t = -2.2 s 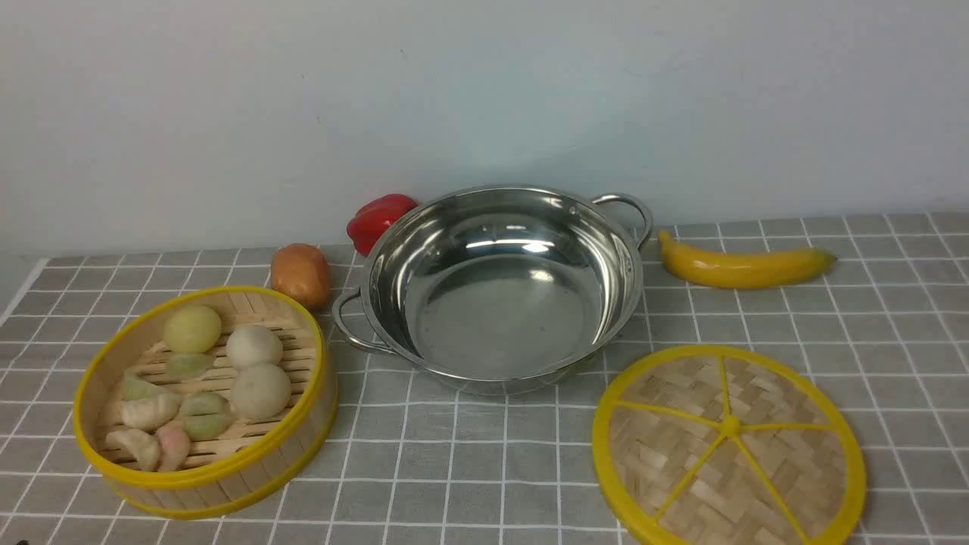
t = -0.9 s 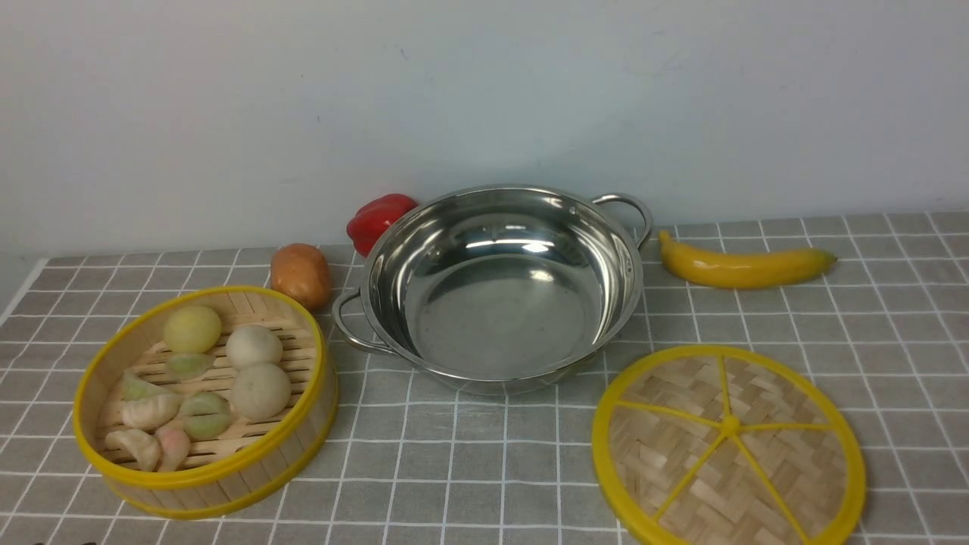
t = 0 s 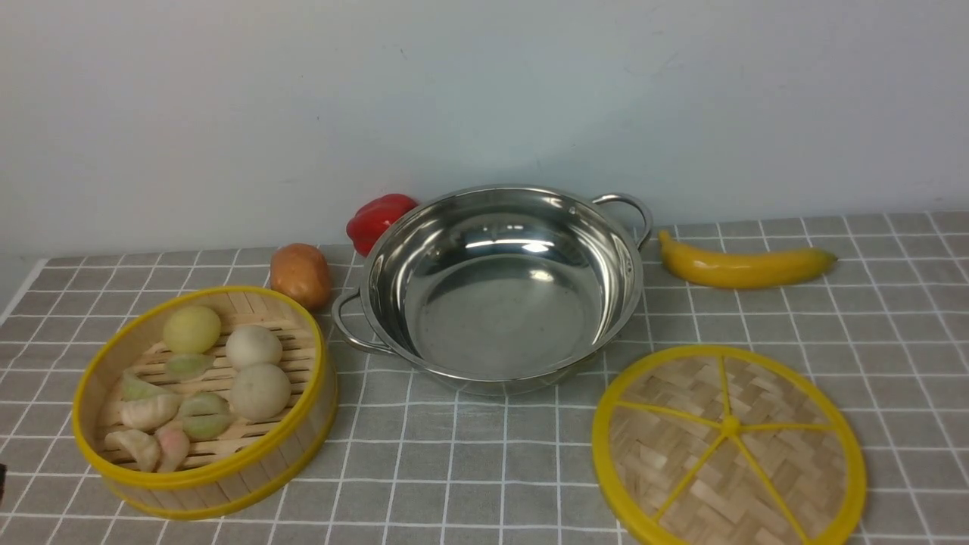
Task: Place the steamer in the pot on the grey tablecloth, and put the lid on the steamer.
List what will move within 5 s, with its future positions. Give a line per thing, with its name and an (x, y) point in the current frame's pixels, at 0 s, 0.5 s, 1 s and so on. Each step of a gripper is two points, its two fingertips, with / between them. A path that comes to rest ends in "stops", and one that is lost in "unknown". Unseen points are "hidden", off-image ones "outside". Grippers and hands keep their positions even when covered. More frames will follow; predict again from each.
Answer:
yellow-rimmed bamboo steamer with dumplings: (206, 401) (206, 401) (206, 401) (206, 401) (263, 345) (358, 250) (427, 206) (459, 238) (490, 269) (503, 282) (503, 282)
robot's left gripper: outside outside outside/(23, 366) (54, 380)/(86, 370) (79, 412)/(85, 410) (59, 229)/(66, 228) (370, 203)/(376, 204) (406, 247)/(411, 248) (411, 258)/(424, 260) (375, 188)/(412, 196) (455, 24)/(464, 25)
robot's right gripper: outside outside (897, 408)/(932, 407) (893, 418)/(927, 416) (876, 420)/(908, 420) (872, 445)/(904, 444) (873, 453)/(904, 451) (867, 473)/(898, 472) (856, 469)/(887, 470) (858, 447)/(888, 447) (815, 381)/(843, 381)

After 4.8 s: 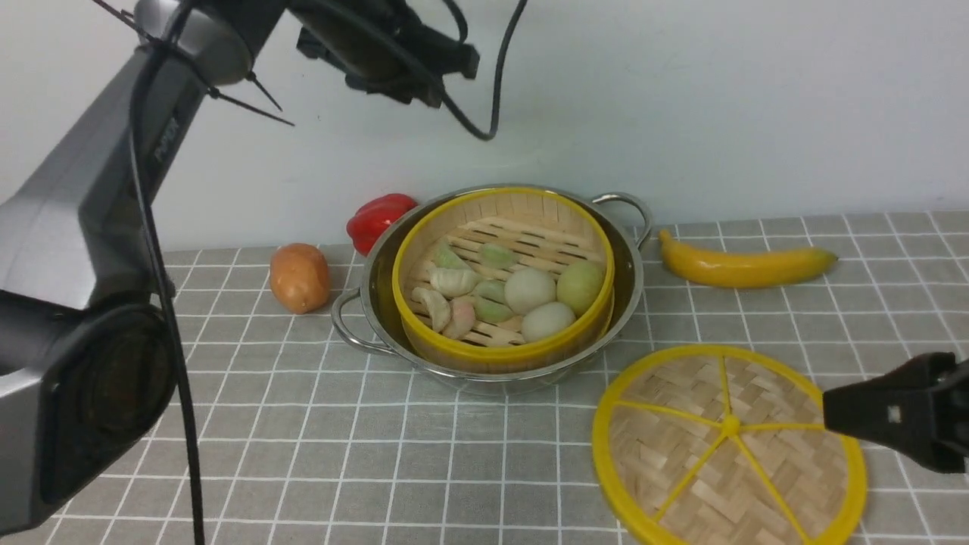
yellow-rimmed woven bamboo lid: (728, 448) (728, 448) (728, 448) (728, 448) (728, 448) (738, 443) (738, 386) (579, 244) (519, 270) (506, 273) (501, 268)
robot's left gripper: (415, 96)/(441, 100) (384, 23)/(384, 23) (62, 235)/(63, 235) outside (14, 368)/(17, 369) (14, 367)/(18, 370) (14, 368)/(19, 370) (15, 369)/(19, 371) (15, 374)/(20, 376) (15, 384)/(22, 388) (15, 384)/(22, 388)
robot's right gripper: (840, 406)/(870, 407) (799, 289)/(827, 288) (712, 394)/(740, 387) (723, 411)/(753, 404) (714, 427)/(742, 420) (724, 421)/(742, 416) (750, 323)/(771, 317) (567, 193)/(584, 189) (490, 239)/(505, 233) (497, 240)/(512, 234) (491, 231)/(505, 225)

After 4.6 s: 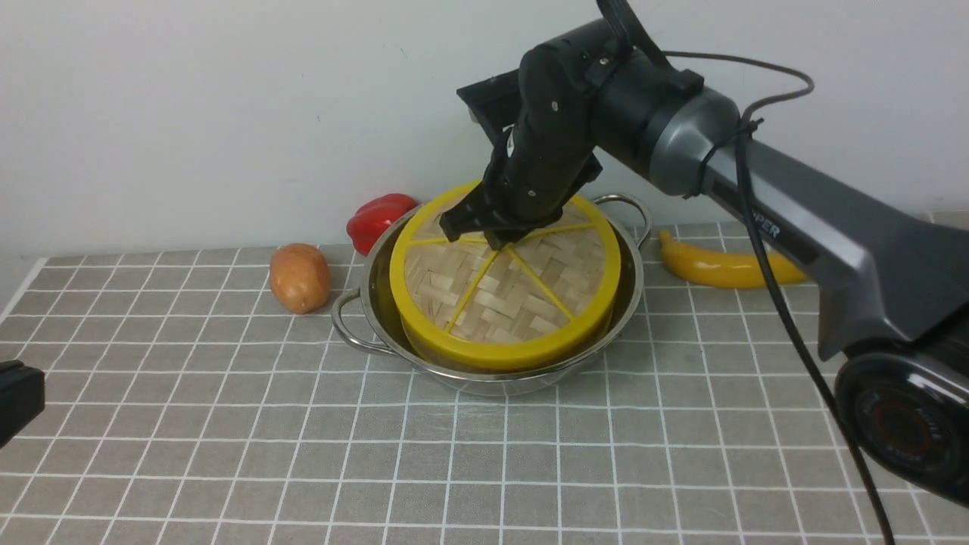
robot's left gripper: (15, 384)/(22, 388) (15, 384)/(22, 388) (15, 384)/(22, 388) (15, 384)/(22, 388) (15, 384)/(22, 388) (15, 385)/(22, 389) outside outside outside/(6, 353) outside/(8, 354) outside/(8, 353)
robot's right gripper: (494, 239)/(509, 233) (490, 229)/(504, 223) (484, 219)/(499, 213) (491, 234)/(505, 227) (484, 240)/(505, 231) (467, 205)/(523, 182) outside (758, 189)/(758, 189) (764, 357)/(766, 356) (834, 310)/(842, 306) outside

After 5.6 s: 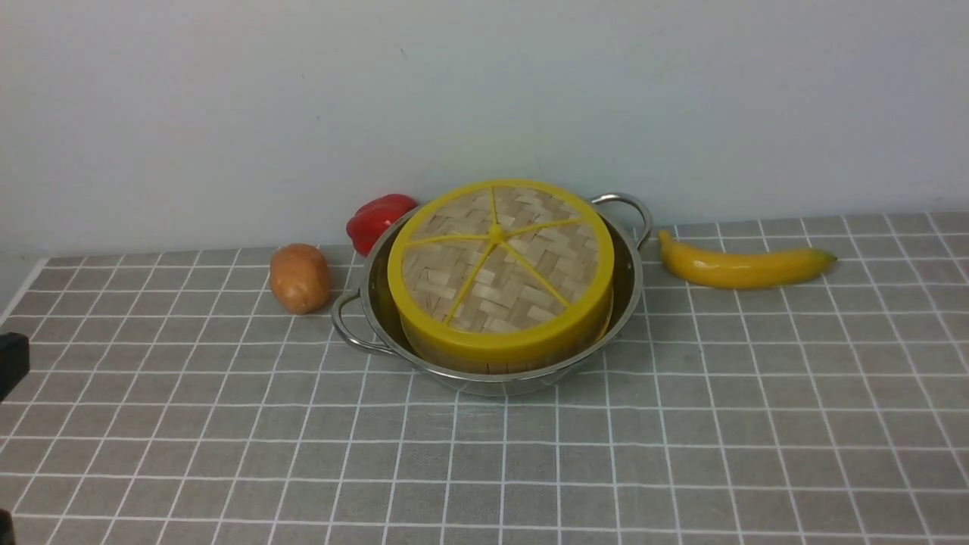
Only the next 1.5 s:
robot's left gripper: outside/(10, 353) outside (3, 520)/(44, 523) (1, 522)/(46, 523)

